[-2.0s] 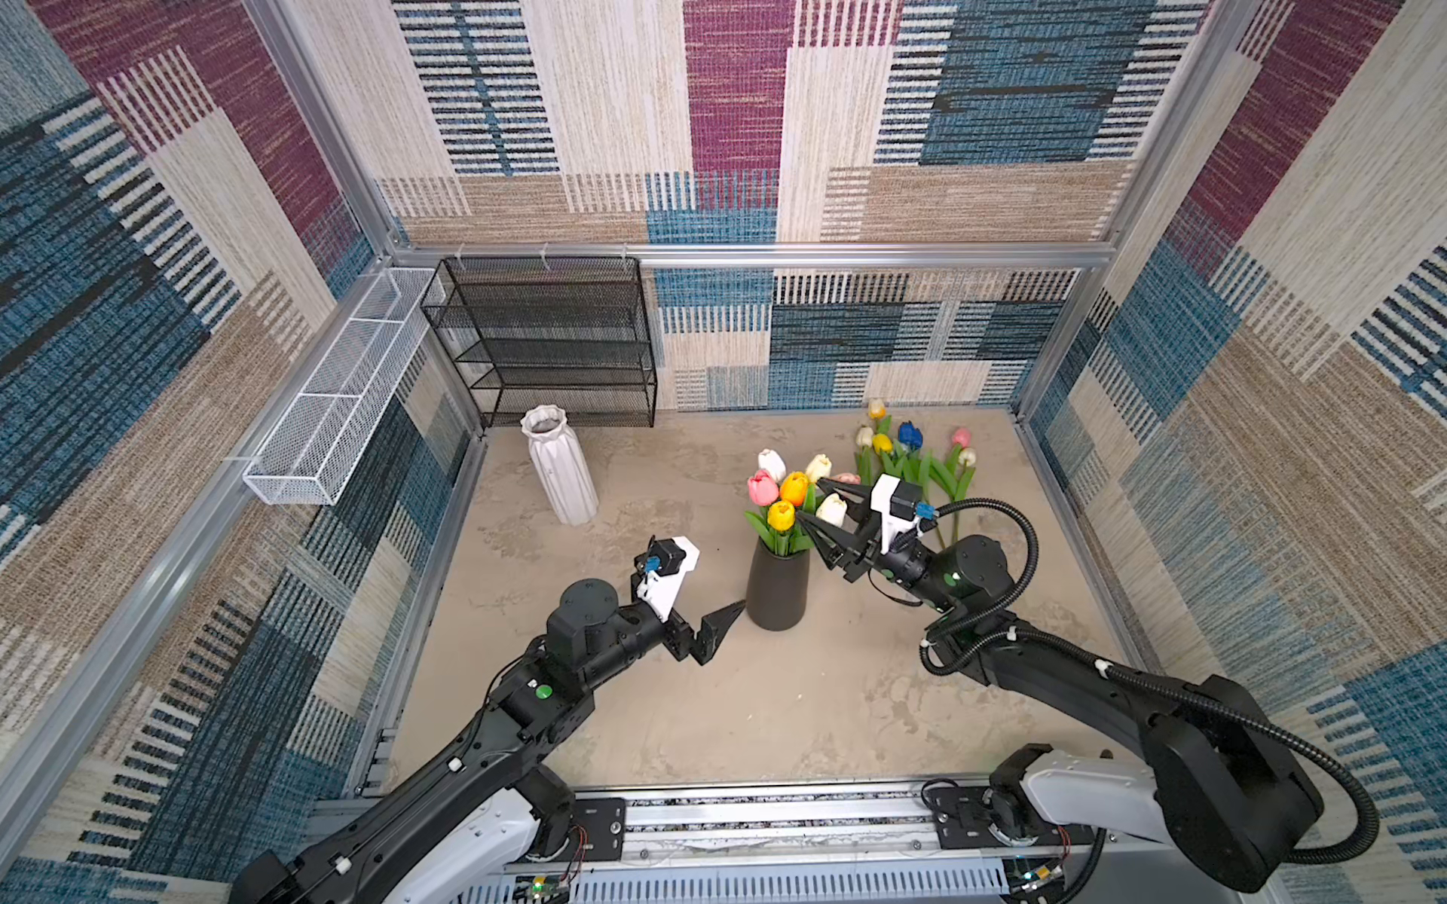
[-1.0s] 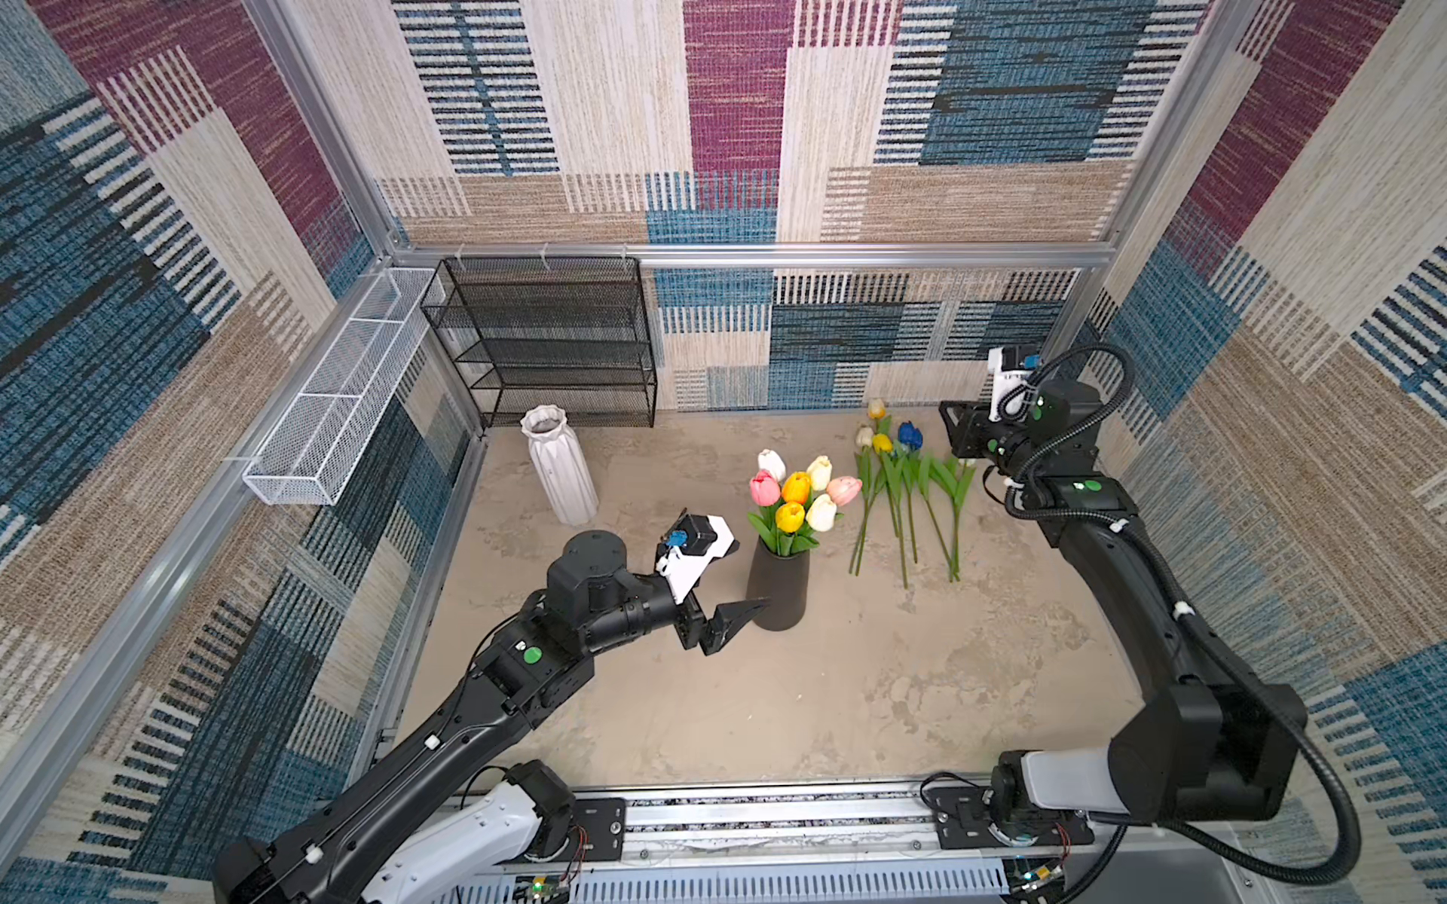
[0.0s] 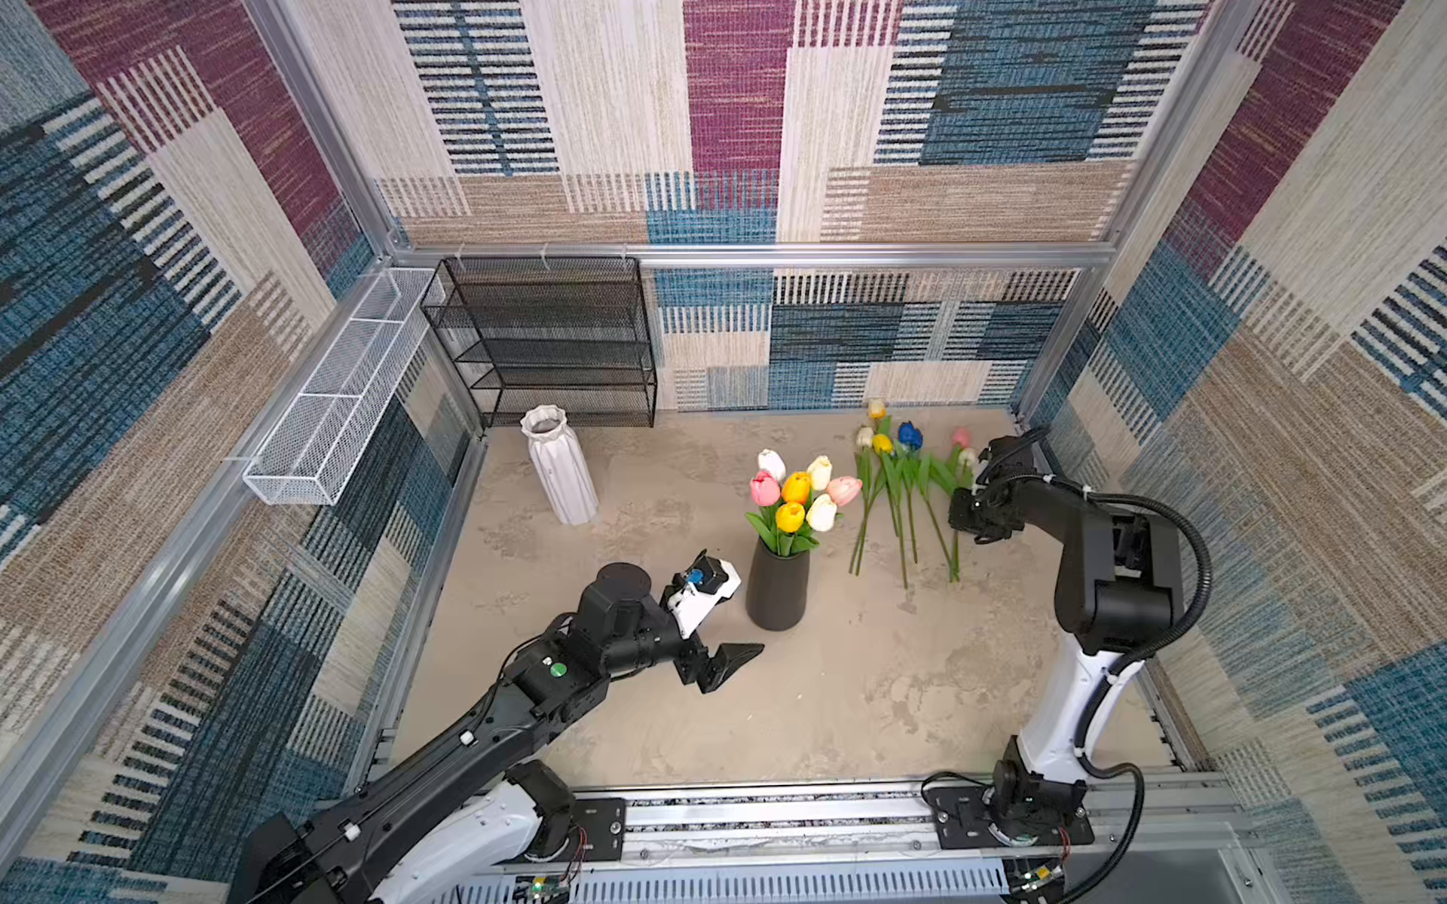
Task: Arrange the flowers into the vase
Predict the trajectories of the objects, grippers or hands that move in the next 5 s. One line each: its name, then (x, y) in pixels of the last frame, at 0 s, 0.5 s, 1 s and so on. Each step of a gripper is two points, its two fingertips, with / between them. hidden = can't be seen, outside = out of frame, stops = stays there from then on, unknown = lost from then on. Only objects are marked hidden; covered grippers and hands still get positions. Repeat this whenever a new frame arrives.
pink tulip: (954, 495) (961, 497) (977, 463) (901, 513) (871, 533) stops
white tulip: (959, 506) (965, 508) (981, 481) (913, 533) (886, 554) (886, 554) (889, 536) (901, 482) (909, 449) (884, 454) (859, 452)
robot's left gripper: (732, 596)/(761, 648) (732, 596)/(761, 647) (737, 586)/(766, 638) (739, 583)/(770, 634) (740, 579)/(772, 629) (739, 579)/(772, 630) (740, 578)/(773, 628) (718, 545)/(760, 598) (710, 540)/(754, 589) stops
robot's right gripper: (952, 519)/(968, 523) (963, 515)/(964, 516) (976, 488)/(978, 488) (894, 538)/(901, 539) (889, 530)/(897, 532) (882, 584)/(894, 585) (882, 570)/(883, 570) (895, 489)/(896, 489) (901, 488)/(901, 488) (861, 476)/(862, 476) (837, 471)/(838, 471)

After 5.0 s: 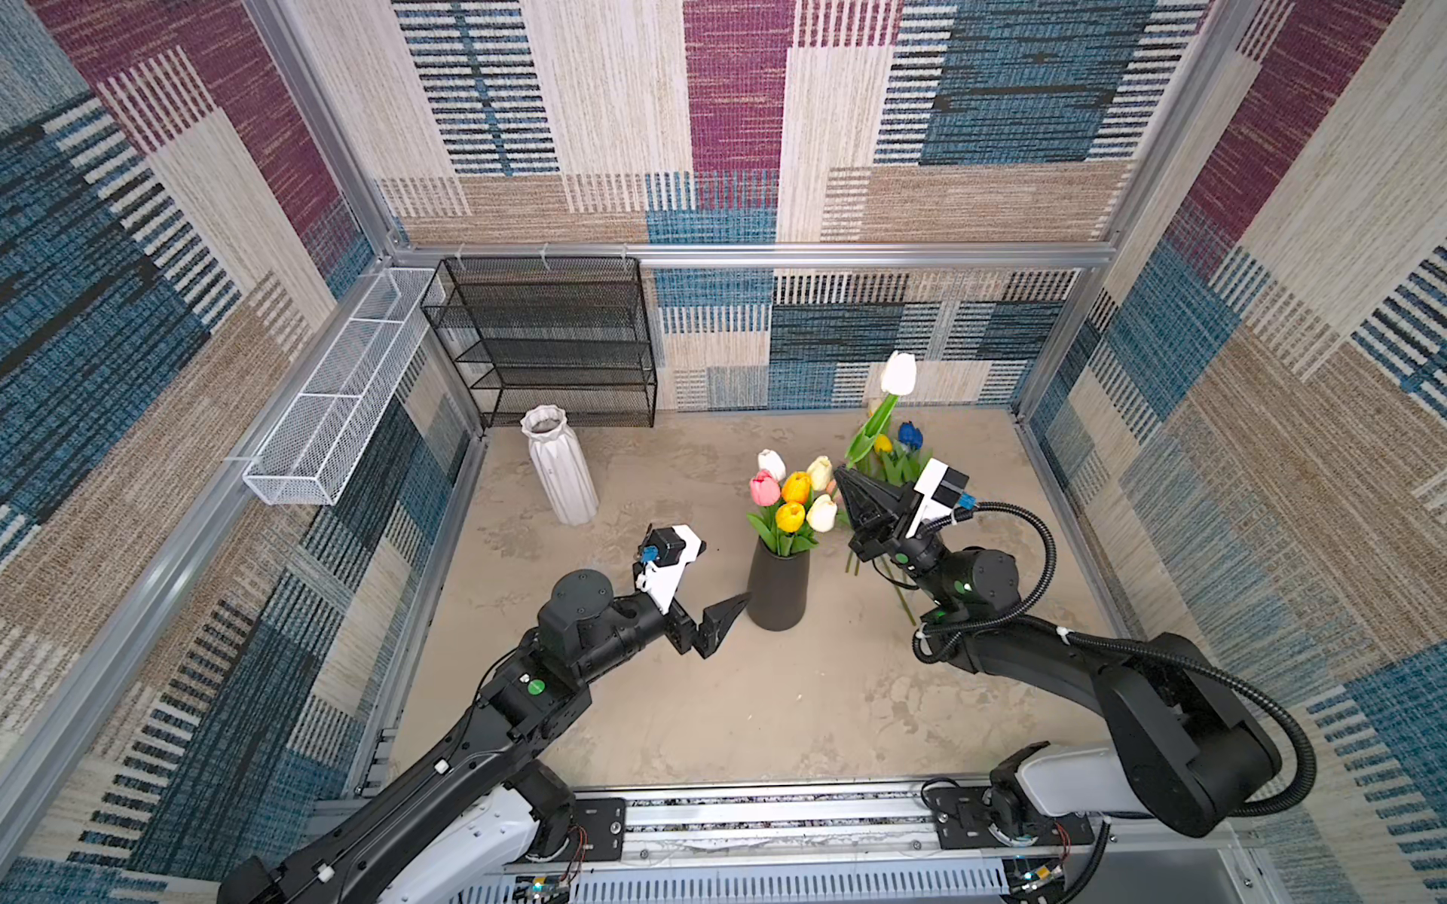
white tulip: (859, 452) (830, 461) (843, 455) (835, 461) (823, 474) (817, 482) (814, 507) (818, 519) (823, 527) (816, 528) (811, 534)
robot's right gripper: (837, 471)/(838, 471) (817, 480)/(818, 479) (823, 481)/(823, 480) (819, 476)/(819, 475) (817, 490)/(817, 489) (810, 492)/(811, 491) (806, 510)/(809, 504) (808, 520)/(827, 493) (810, 508)/(821, 491) (801, 495)/(805, 489) (787, 509)/(790, 504)

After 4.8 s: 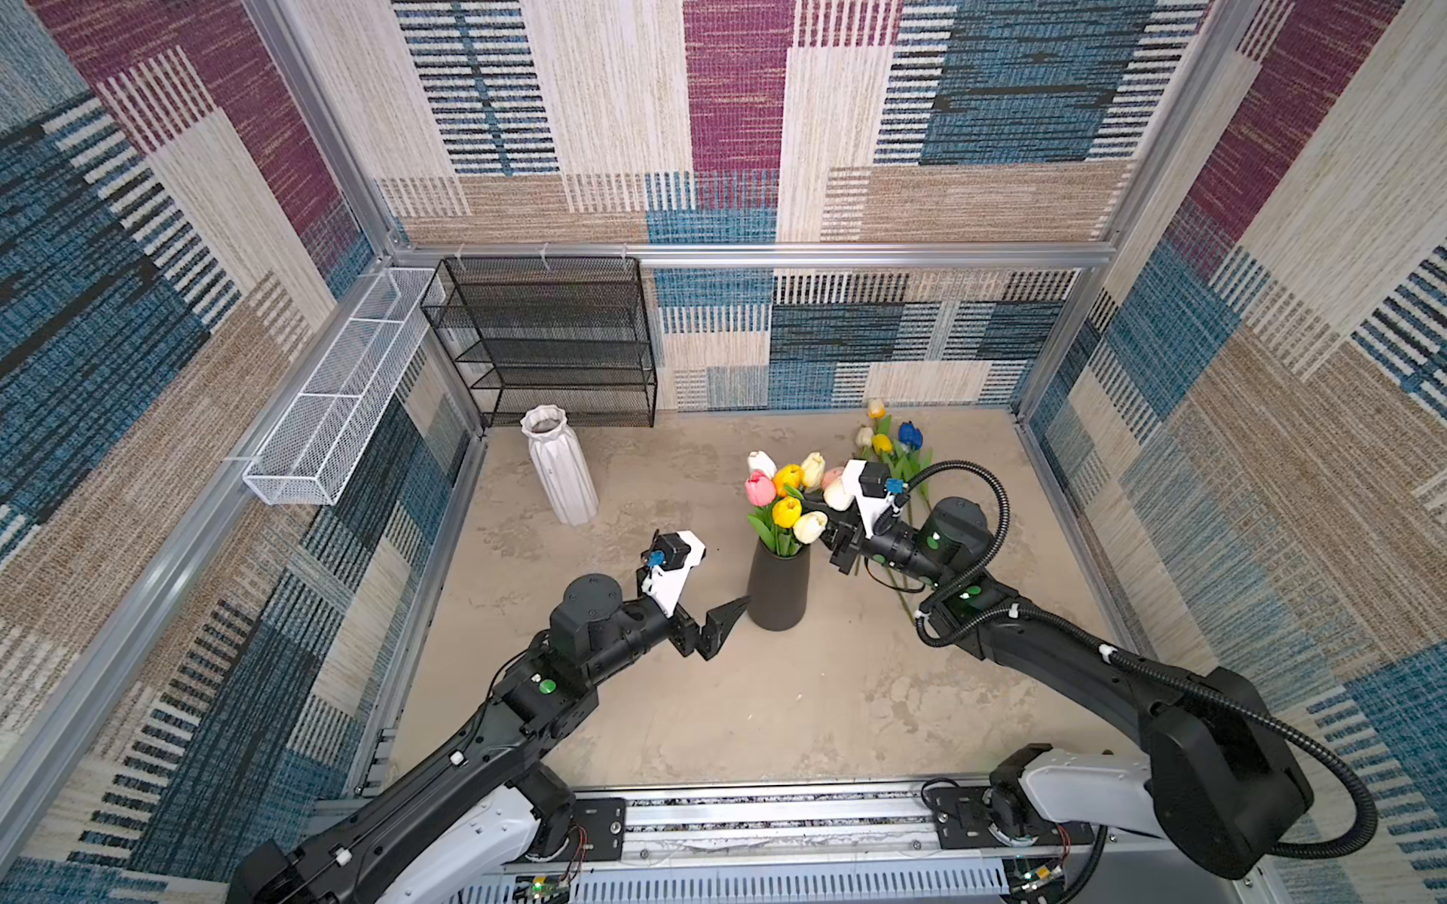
black vase: (778, 581) (778, 581) (778, 581) (778, 581) (778, 580) (782, 574) (780, 576) (784, 583) (761, 505) (745, 447) (734, 427)
white tulip: (812, 531) (809, 538) (814, 538) (814, 538) (814, 534) (816, 514) (812, 515) (816, 522) (791, 444) (770, 386) (759, 368)
robot's left gripper: (705, 553)/(750, 598) (706, 553)/(750, 597) (711, 547)/(756, 591) (734, 531)/(777, 577) (754, 525)/(795, 567) (768, 517)/(809, 557) (777, 523)/(808, 555) (781, 528)/(813, 563) (757, 457)/(793, 486) (738, 392)/(773, 412) (724, 379)/(759, 396)
robot's right gripper: (791, 502)/(794, 498) (787, 515)/(797, 496) (807, 509)/(829, 474) (816, 464)/(846, 423) (834, 488)/(871, 443) (851, 506)/(893, 455) (853, 515)/(897, 465) (859, 520)/(904, 471) (874, 512)/(924, 469) (898, 508)/(954, 468) (909, 510)/(968, 472)

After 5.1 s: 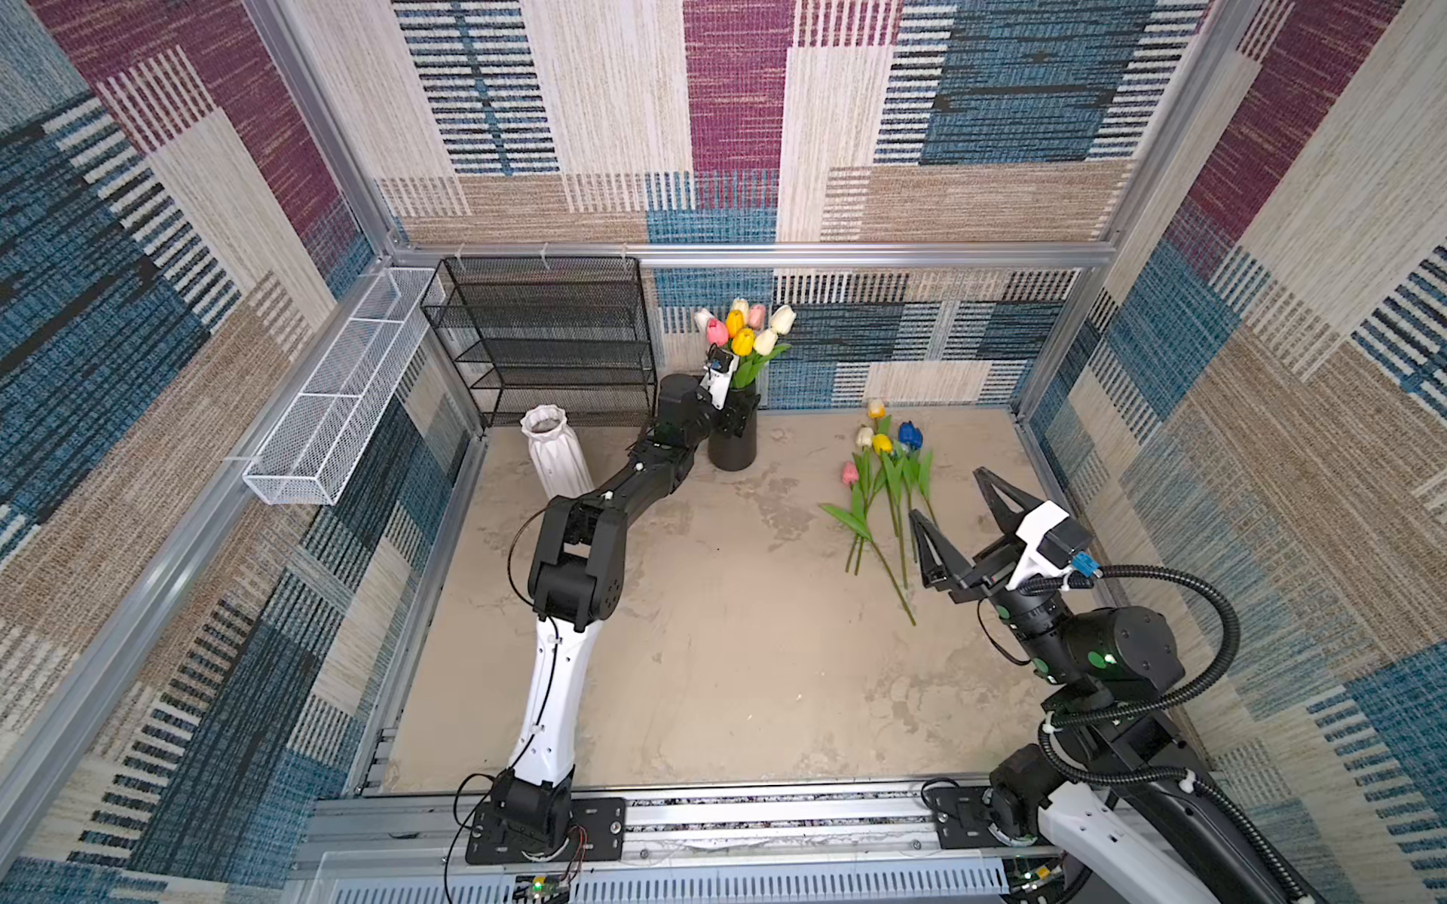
white ribbed vase: (561, 466) (561, 466) (561, 466) (561, 466) (561, 466) (561, 466) (561, 461) (563, 459) (576, 461) (714, 528) (777, 568)
robot's left gripper: (724, 379)/(759, 396) (714, 374)/(758, 396) (699, 398)/(745, 420) (590, 449)/(651, 465) (504, 467)/(566, 470) (524, 446)/(579, 455) (528, 429)/(580, 438) (544, 431)/(585, 438) (550, 433)/(593, 442) (709, 482)/(746, 519) (789, 539)/(820, 581)
robot's right gripper: (912, 511)/(972, 472) (914, 513)/(975, 473) (909, 519)/(968, 478) (880, 523)/(938, 479) (864, 522)/(919, 478) (868, 523)/(923, 478) (875, 521)/(932, 476) (875, 520)/(932, 475) (878, 502)/(938, 463) (900, 416)/(942, 411) (907, 445)/(928, 446)

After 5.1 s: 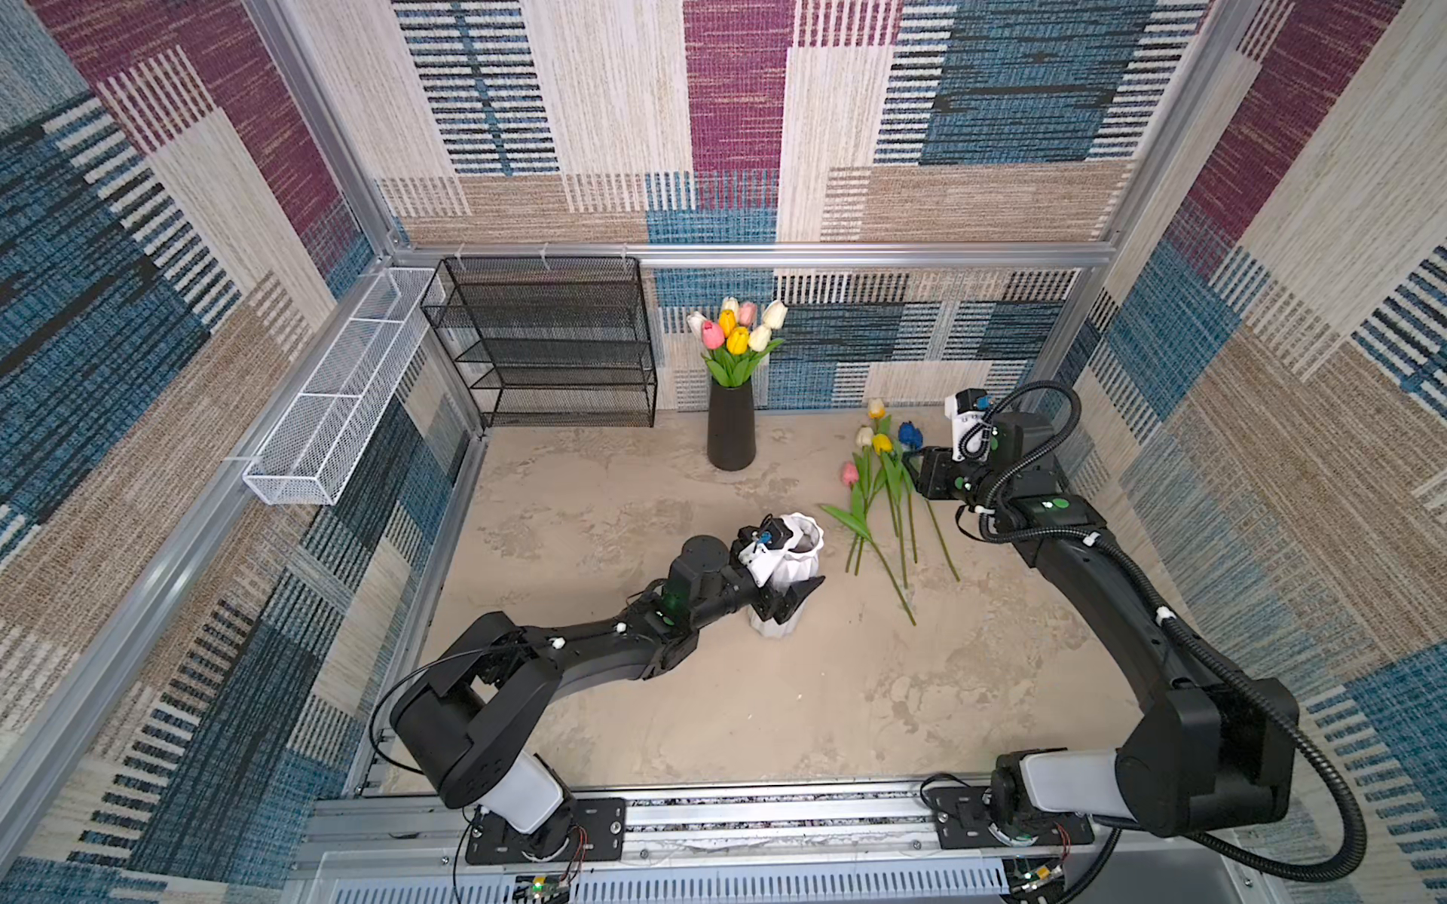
pink tulip: (866, 533) (866, 533) (866, 533) (866, 533) (866, 532) (863, 509) (837, 423) (807, 379) (782, 406) (789, 453) (778, 483)
robot's left gripper: (790, 536)/(822, 578) (781, 537)/(815, 577) (765, 531)/(807, 579) (747, 520)/(791, 576) (732, 530)/(776, 592) (714, 525)/(763, 583) (685, 505)/(745, 552) (663, 515)/(726, 553) (675, 518)/(735, 557) (689, 512)/(747, 552) (688, 511)/(746, 551)
robot's right gripper: (903, 457)/(925, 457) (890, 474)/(918, 473) (885, 516)/(913, 517) (874, 552)/(895, 550) (873, 552)/(881, 551) (869, 533)/(870, 532) (857, 413)/(858, 413) (797, 424)/(798, 423) (773, 466)/(774, 465) (782, 480)/(782, 479) (776, 512)/(778, 508)

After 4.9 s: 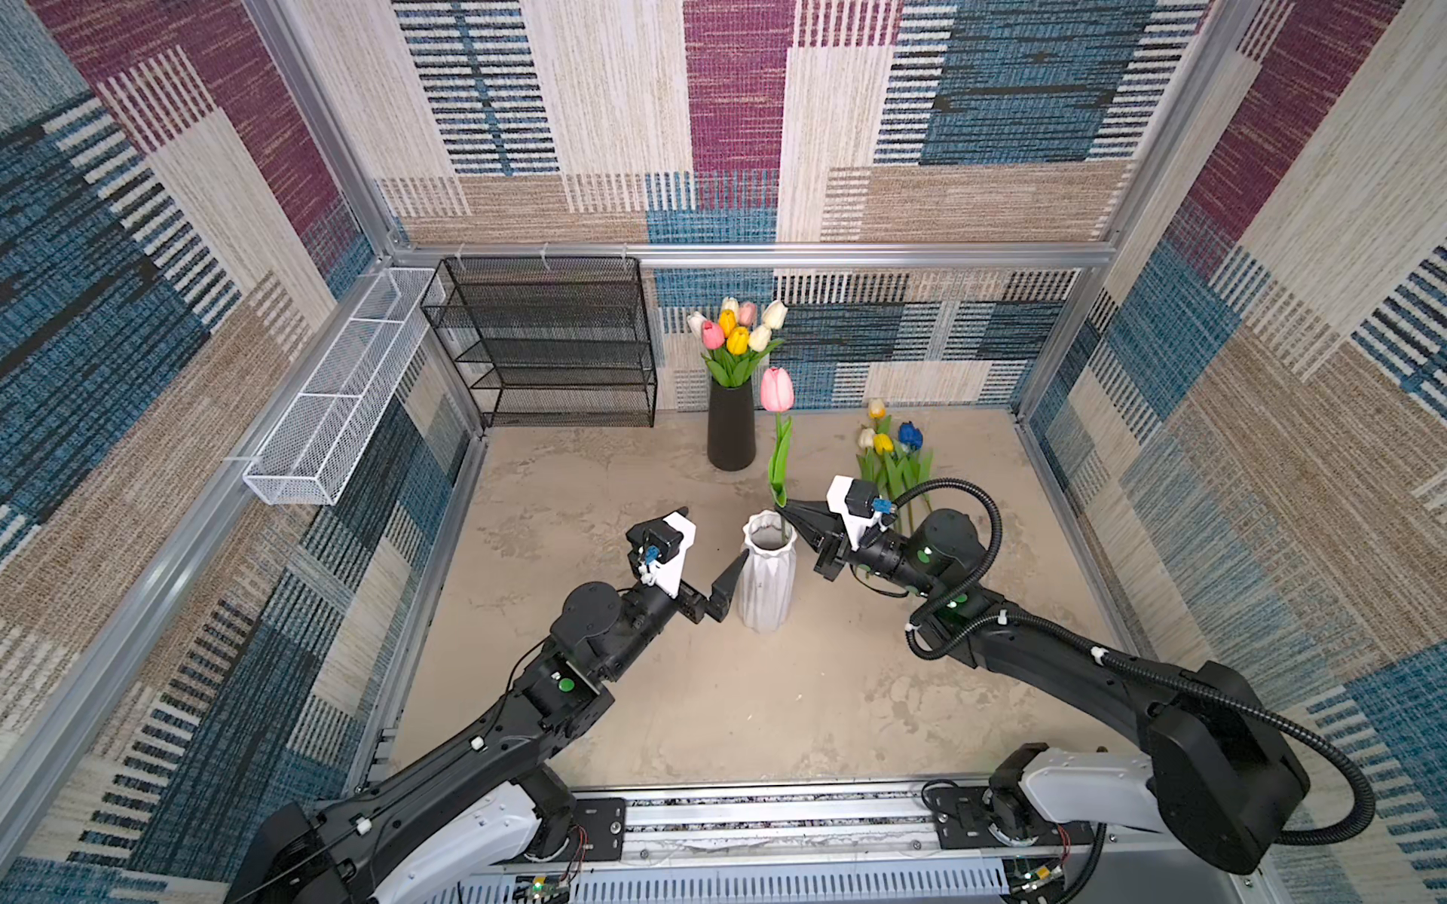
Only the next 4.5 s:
pink tulip: (778, 477) (779, 505) (780, 522) stops
yellow tulip: (893, 499) (893, 499) (893, 499) (893, 499) (893, 499) (893, 499) (902, 478) (902, 507) (896, 538) (899, 542)
robot's left gripper: (688, 511)/(746, 551) (692, 506)/(750, 548) (707, 485)/(763, 540) (773, 551)/(801, 621) (773, 577)/(797, 643) (775, 576)/(800, 640) (770, 571)/(797, 635) stops
robot's right gripper: (777, 505)/(777, 504) (771, 532)/(785, 502) (842, 463)/(877, 434) (921, 455)/(928, 456) (900, 503)/(910, 504) (894, 518)/(896, 518) (904, 495)/(906, 495) (903, 526)/(904, 526) (898, 538)/(908, 539) (892, 559)/(902, 561)

